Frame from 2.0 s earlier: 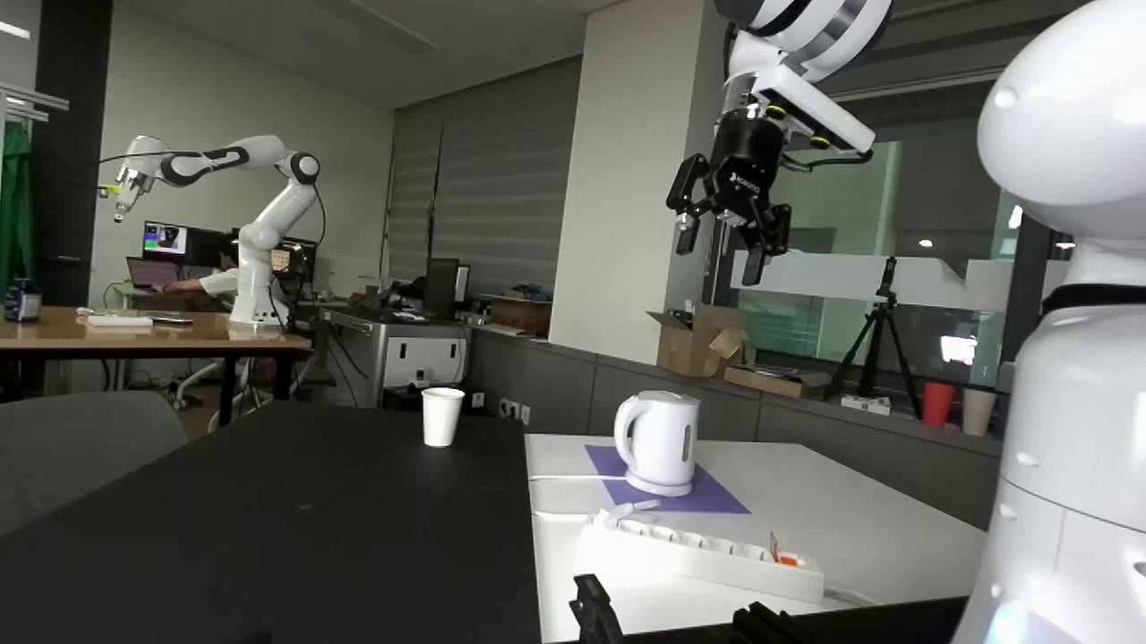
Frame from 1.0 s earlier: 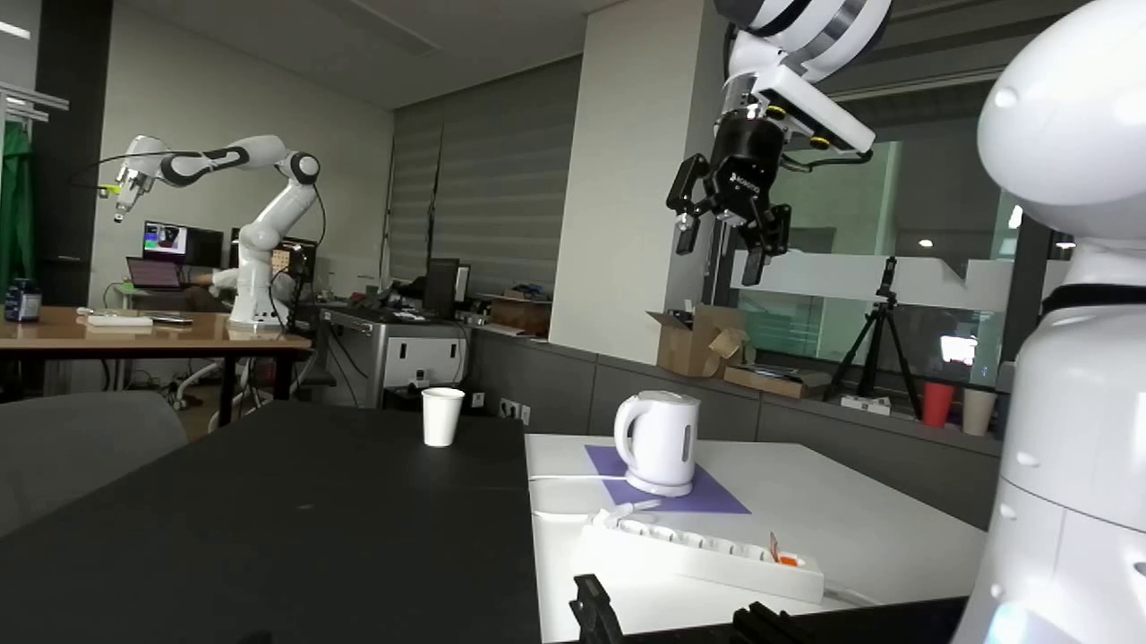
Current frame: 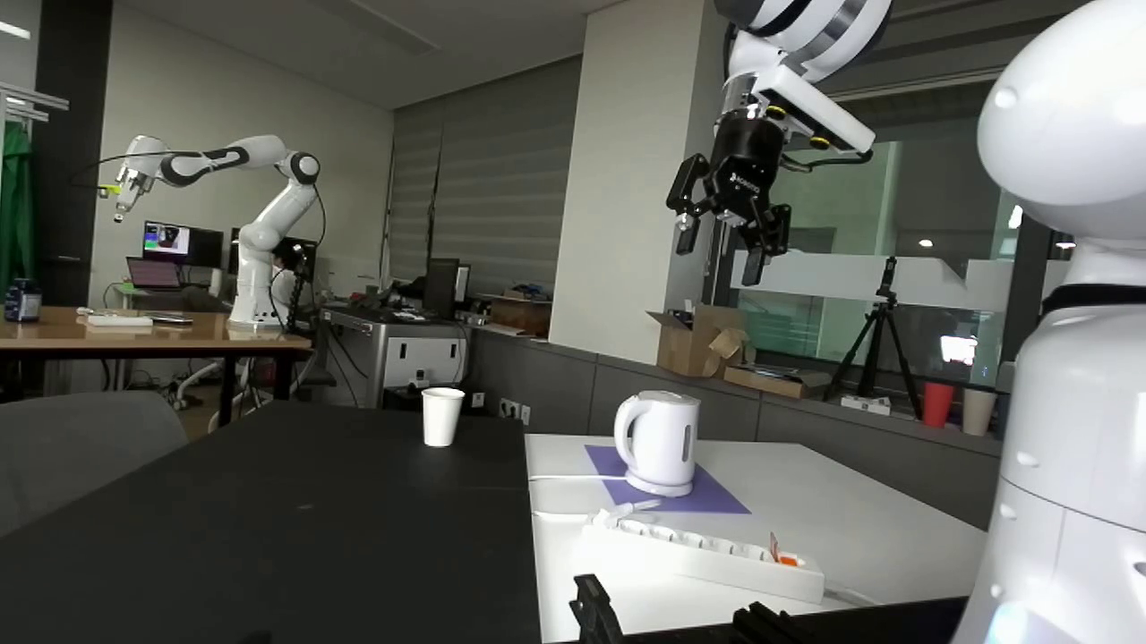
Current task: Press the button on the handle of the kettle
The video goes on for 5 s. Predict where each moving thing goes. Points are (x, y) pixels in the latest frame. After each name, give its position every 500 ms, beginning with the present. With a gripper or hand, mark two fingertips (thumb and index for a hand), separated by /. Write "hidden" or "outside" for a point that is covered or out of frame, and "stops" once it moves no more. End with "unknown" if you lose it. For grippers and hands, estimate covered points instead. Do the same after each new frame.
person's hand: outside outside outside outside outside (105, 289)/(96, 290) (91, 306)/(82, 308) (77, 308)/(70, 310) stops
gripper: (745, 283)/(686, 254) (745, 286)/(688, 259) (739, 305)/(693, 287) (700, 318)/(674, 313) (664, 314)/(660, 314) (658, 313)/(658, 313) (658, 313)/(658, 313) (654, 318)/(654, 317) (651, 347)/(651, 347) (646, 359)/(646, 359) (641, 363)/(640, 363)

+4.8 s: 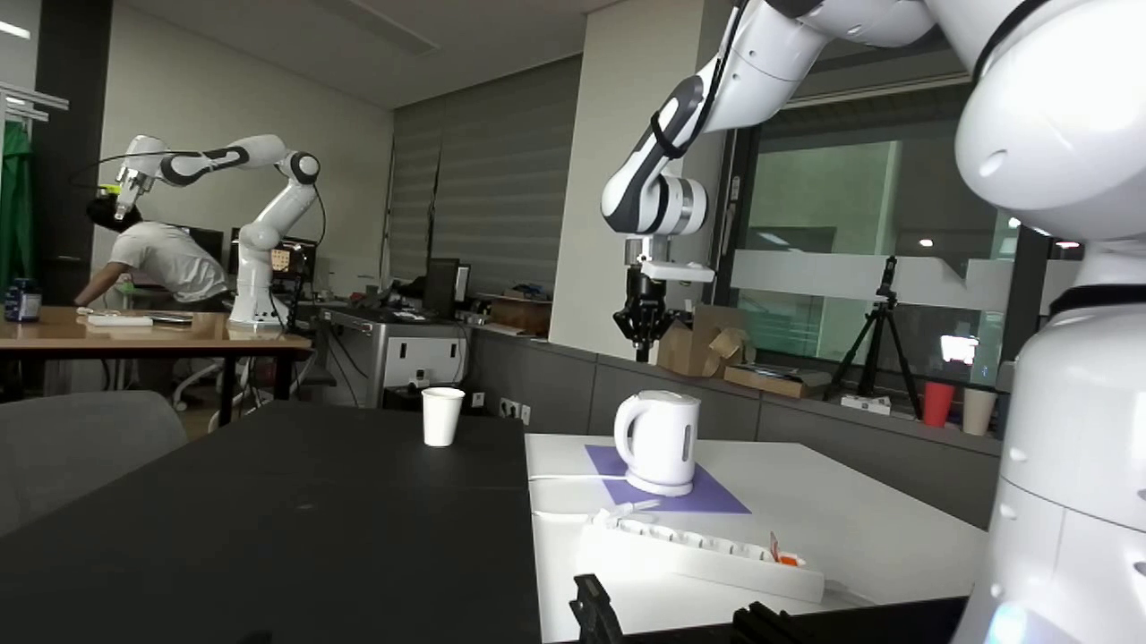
gripper: (643, 362)/(642, 362) (640, 363)/(640, 363) (639, 370)/(639, 370) (639, 377)/(639, 377) (638, 383)/(637, 383) (638, 389)/(638, 389) (641, 396)/(641, 397) (641, 395)/(640, 395) (627, 357)/(627, 357) (629, 340)/(623, 341) (643, 337)/(619, 340)

